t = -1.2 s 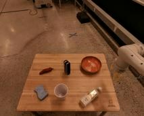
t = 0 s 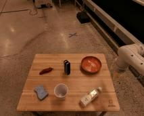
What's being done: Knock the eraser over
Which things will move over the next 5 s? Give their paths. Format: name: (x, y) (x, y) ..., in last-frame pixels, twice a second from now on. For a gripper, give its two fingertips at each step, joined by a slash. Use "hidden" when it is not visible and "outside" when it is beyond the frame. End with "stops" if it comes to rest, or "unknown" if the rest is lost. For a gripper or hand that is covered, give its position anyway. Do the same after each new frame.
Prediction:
robot gripper: (114, 77)/(112, 74) (110, 78)/(109, 77) (104, 80)/(104, 79) (95, 81)/(95, 80) (86, 80)/(86, 78) (80, 76)/(80, 74) (77, 72)/(77, 71) (75, 70)/(75, 69) (72, 68)/(72, 67) (70, 66)/(70, 65) (69, 65)/(69, 64)

